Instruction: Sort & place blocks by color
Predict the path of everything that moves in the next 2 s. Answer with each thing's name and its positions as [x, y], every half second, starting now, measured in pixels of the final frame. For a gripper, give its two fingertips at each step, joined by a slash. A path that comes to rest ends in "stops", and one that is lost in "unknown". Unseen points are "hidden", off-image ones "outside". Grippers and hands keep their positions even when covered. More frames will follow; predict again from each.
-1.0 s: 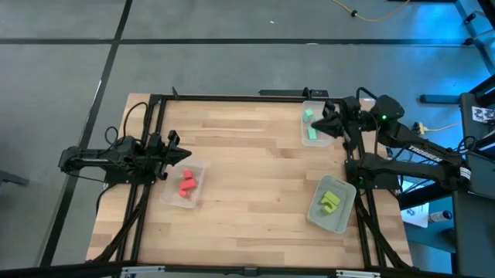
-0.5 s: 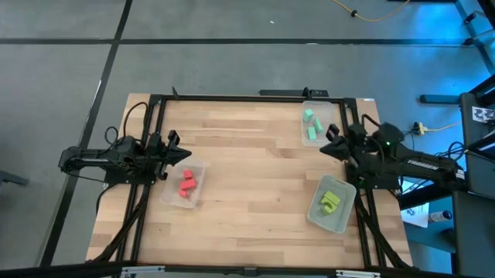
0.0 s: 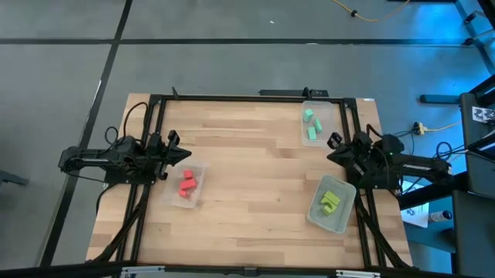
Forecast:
robot's right gripper: [328, 156]/[328, 156] [312, 162]/[312, 162] [307, 160]/[307, 160] stops

